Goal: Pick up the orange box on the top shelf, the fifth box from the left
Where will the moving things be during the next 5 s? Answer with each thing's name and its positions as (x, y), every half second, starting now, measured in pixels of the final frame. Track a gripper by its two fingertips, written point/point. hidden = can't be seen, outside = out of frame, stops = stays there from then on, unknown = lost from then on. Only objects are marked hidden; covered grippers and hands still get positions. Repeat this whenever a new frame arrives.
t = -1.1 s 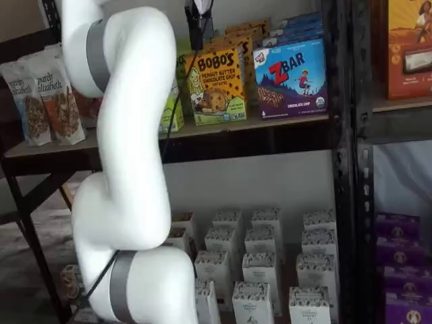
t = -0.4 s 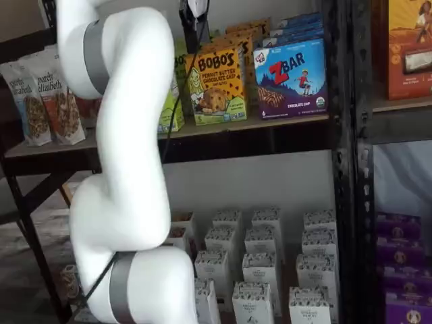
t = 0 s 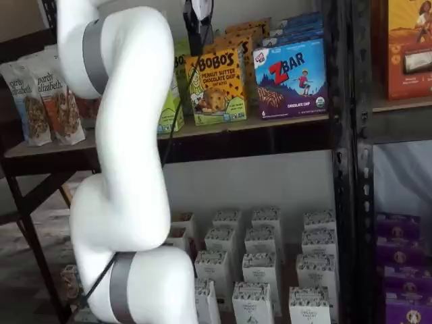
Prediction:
gripper: (197, 53)/(207, 43) (201, 53)/(210, 43) (203, 58)/(212, 49) (205, 66)/(214, 56) (207, 70)/(216, 60) (208, 71)/(217, 61) (210, 72)/(217, 64) (211, 72)/(217, 65) (211, 72)/(217, 65) (213, 72)/(216, 68) (210, 68)/(214, 64)

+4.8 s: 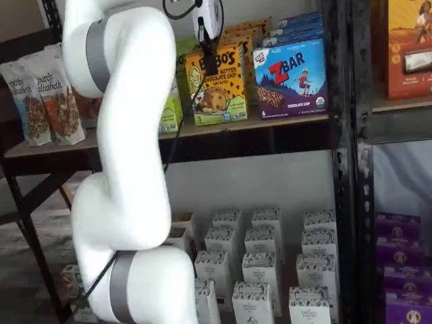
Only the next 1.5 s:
orange Bobo's oat bites box: (217, 84) (204, 72) (189, 61) (181, 73)
gripper: (213, 71)/(216, 67) (199, 58)/(203, 53) (184, 48)/(189, 43) (173, 53)/(179, 49)

